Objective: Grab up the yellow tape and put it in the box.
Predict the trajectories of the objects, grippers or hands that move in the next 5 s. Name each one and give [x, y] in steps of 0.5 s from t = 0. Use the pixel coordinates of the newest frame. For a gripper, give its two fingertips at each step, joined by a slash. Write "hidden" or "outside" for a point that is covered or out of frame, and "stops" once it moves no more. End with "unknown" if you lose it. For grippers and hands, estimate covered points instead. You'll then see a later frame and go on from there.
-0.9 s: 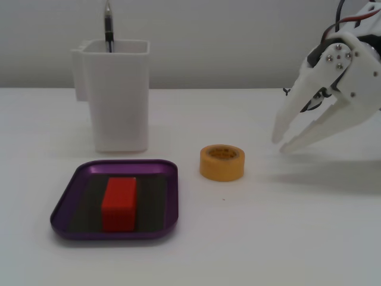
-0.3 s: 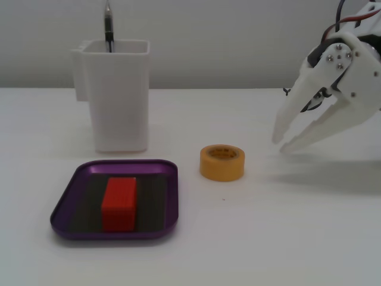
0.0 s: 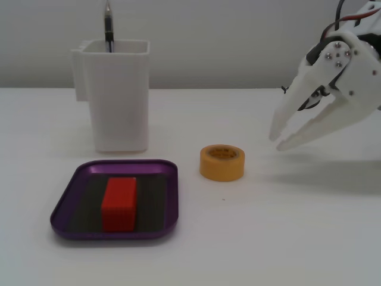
yellow tape roll: [222, 163] [222, 163] [222, 163] [222, 163] [236, 143] [207, 95] [168, 80] [133, 124] [120, 155] [114, 178] [114, 178]
white robot gripper: [271, 140]/[278, 149] [266, 116]/[271, 126] [228, 129]/[265, 142] [223, 156]/[267, 167] [243, 145]/[265, 155] [212, 97]/[227, 118] [173, 83]/[185, 109] [141, 128]/[152, 149] [134, 133]/[154, 152] [134, 129]/[164, 147] outside

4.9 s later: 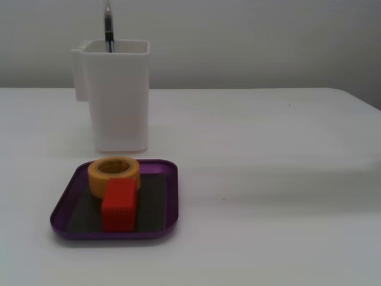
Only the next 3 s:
white robot gripper: outside [253, 57]/[275, 83] [274, 112]/[287, 127] [291, 156]/[297, 162] [293, 157]/[298, 164] [295, 159]/[300, 165] [296, 160]/[301, 166]

